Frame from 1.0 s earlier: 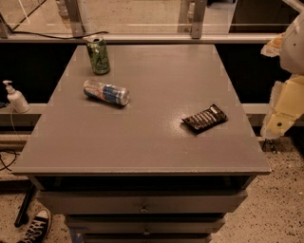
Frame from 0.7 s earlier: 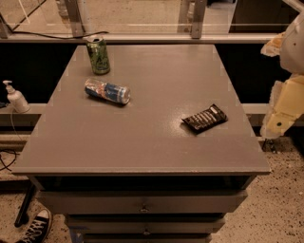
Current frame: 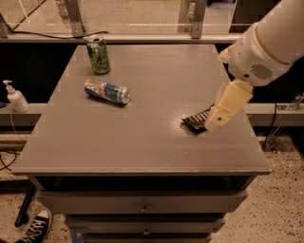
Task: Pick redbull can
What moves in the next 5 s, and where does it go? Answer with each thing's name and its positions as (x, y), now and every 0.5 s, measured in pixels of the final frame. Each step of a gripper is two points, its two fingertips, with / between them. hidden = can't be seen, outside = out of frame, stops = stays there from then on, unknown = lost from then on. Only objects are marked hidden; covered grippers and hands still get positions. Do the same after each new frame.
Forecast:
blue and silver Red Bull can: (107, 92) (107, 92) (107, 92) (107, 92) (107, 92) (107, 92) (107, 92) (107, 92) (108, 89) (107, 82) (106, 76)
robot gripper: (209, 127)/(219, 57) (180, 113)/(194, 52) (164, 104)/(184, 48) (149, 108)/(171, 54) (129, 111)/(154, 62) (114, 112)/(141, 67) (105, 110)/(133, 67) (104, 101)/(122, 76) (106, 94)/(114, 82) (106, 88)/(114, 75) (107, 83)/(114, 68)

